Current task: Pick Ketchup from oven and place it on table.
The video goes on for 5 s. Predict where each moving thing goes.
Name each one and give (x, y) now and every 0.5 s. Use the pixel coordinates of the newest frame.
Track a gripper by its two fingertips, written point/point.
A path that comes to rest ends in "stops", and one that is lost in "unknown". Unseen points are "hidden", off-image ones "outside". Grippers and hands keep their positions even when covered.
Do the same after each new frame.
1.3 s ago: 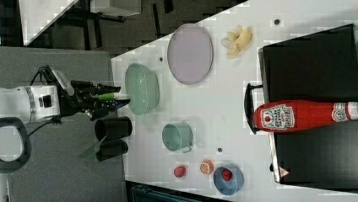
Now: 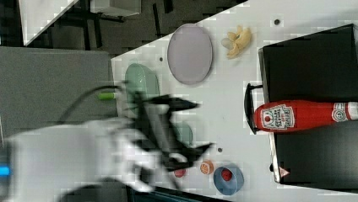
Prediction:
red ketchup bottle: (305, 116) (306, 116) (304, 116) (301, 117) (297, 117) (242, 99) (173, 87) (140, 93) (183, 101) (217, 108) (227, 110)
black robot gripper: (199, 105)/(213, 145) (248, 98)/(256, 138) (269, 94)/(274, 134) (267, 93)/(273, 132) (265, 93)/(271, 129) (214, 80)/(223, 114) (151, 80)/(161, 105) (126, 97)/(134, 111) (170, 103)/(177, 116) (202, 107)/(209, 122) (201, 106)/(209, 124)

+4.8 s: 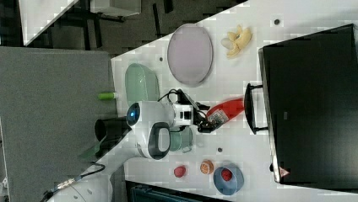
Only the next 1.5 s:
black robot gripper: (210, 107)/(216, 125) (188, 105)/(199, 122) (155, 102)/(169, 120) (103, 96)/(120, 119)

